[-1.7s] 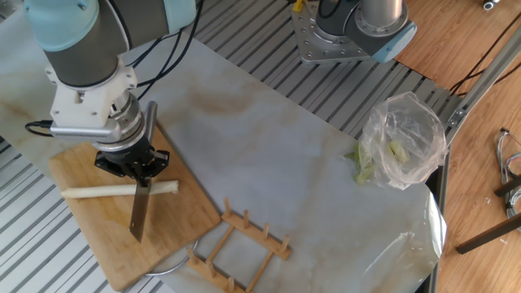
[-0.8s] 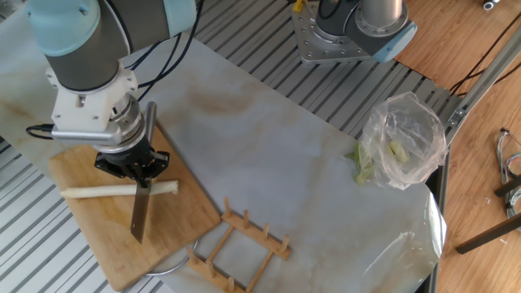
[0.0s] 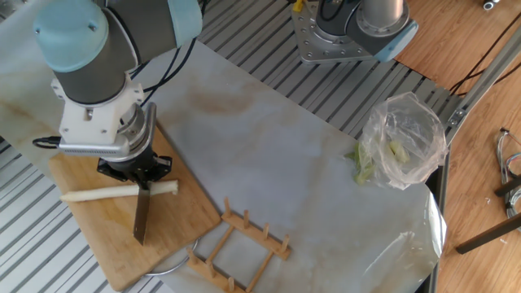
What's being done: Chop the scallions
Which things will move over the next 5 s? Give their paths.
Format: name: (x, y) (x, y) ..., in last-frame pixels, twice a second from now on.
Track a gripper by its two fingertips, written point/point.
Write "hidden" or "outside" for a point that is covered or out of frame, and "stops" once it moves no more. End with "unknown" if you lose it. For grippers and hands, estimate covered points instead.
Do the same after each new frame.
white scallion stalk: (121, 191) (120, 191) (118, 191) (117, 190) (117, 195) (117, 200) (117, 201) (117, 201) (116, 201) (116, 198) (116, 195)

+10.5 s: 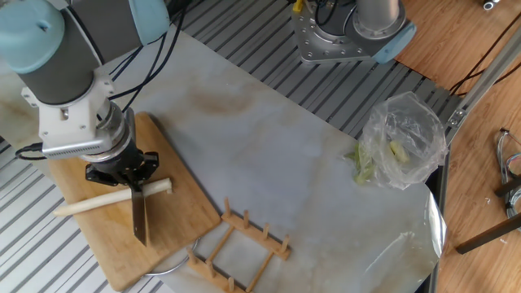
steel kitchen knife: (135, 178) (135, 176) (134, 173) (133, 171) (133, 172) (133, 173) (133, 176) (133, 178) (131, 172) (129, 168) (128, 167)
white scallion stalk: (113, 197) (112, 195) (112, 193) (111, 191) (112, 192) (112, 194) (111, 195) (110, 195) (108, 191) (106, 188) (105, 187)
gripper: (138, 186)/(138, 187) (136, 183)/(135, 183) (136, 182)/(135, 182) (137, 180)/(136, 180) (136, 179)/(136, 179) (136, 181)/(135, 181) (137, 185)/(136, 185) (135, 186)/(135, 186) (133, 178)/(132, 178) stops

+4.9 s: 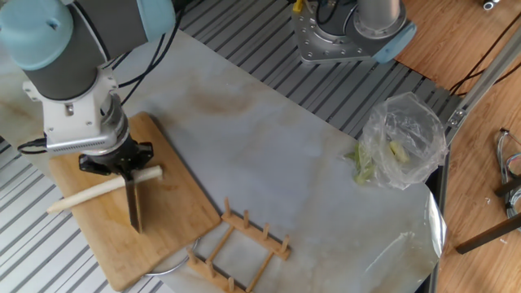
steel kitchen knife: (128, 167) (129, 170) (130, 174) (131, 177) (130, 175) (130, 172) (132, 168) (133, 167) (133, 170) (133, 176) (133, 182)
white scallion stalk: (105, 187) (106, 190) (107, 192) (108, 195) (107, 195) (107, 195) (110, 192) (113, 191) (112, 193) (111, 196) (110, 198)
gripper: (131, 176)/(131, 176) (137, 184)/(136, 184) (138, 190)/(137, 190) (135, 187)/(134, 187) (133, 186)/(132, 186) (133, 181)/(133, 181) (137, 175)/(136, 175) (139, 182)/(139, 183) (136, 186)/(136, 186) (135, 190)/(134, 190) (137, 197)/(137, 197)

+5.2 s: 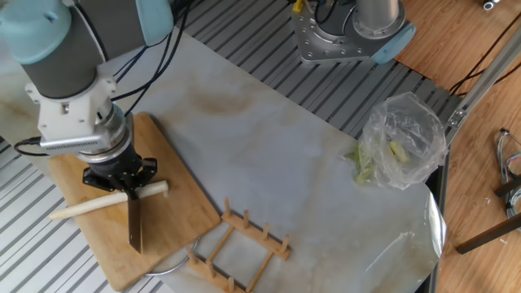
steel kitchen knife: (133, 185) (133, 184) (133, 184) (133, 183) (133, 186) (132, 174) (125, 165) (123, 165) (124, 165) (117, 161) (109, 157)
white scallion stalk: (109, 199) (110, 199) (111, 199) (112, 199) (111, 200) (99, 205) (90, 209) stops
gripper: (137, 196)/(137, 196) (136, 192)/(135, 192) (139, 195)/(138, 195) (138, 194)/(137, 195) (138, 197)/(137, 197) (130, 179)/(129, 180) (131, 177)/(130, 177) (128, 175)/(127, 175) (129, 176)/(129, 177) (122, 170)/(122, 170) (111, 169)/(110, 169)

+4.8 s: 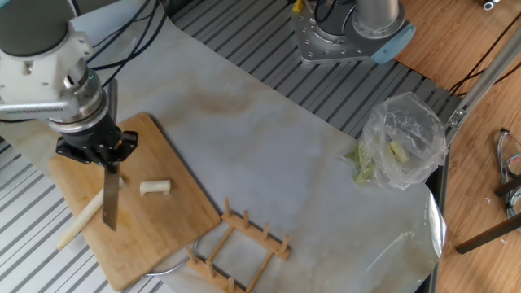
steel kitchen knife: (112, 157) (104, 159) (97, 164) (94, 166) (94, 166) (100, 156) (119, 138) (111, 139) (98, 145) (87, 155) (78, 164)
gripper: (117, 169)/(116, 169) (107, 170)/(106, 170) (100, 176)/(99, 176) (97, 178)/(96, 179) (103, 178)/(102, 178) (100, 170)/(100, 170) (121, 152)/(120, 152) (122, 148)/(121, 148) (99, 157)/(99, 157) (92, 169)/(92, 169) (78, 178)/(77, 178)

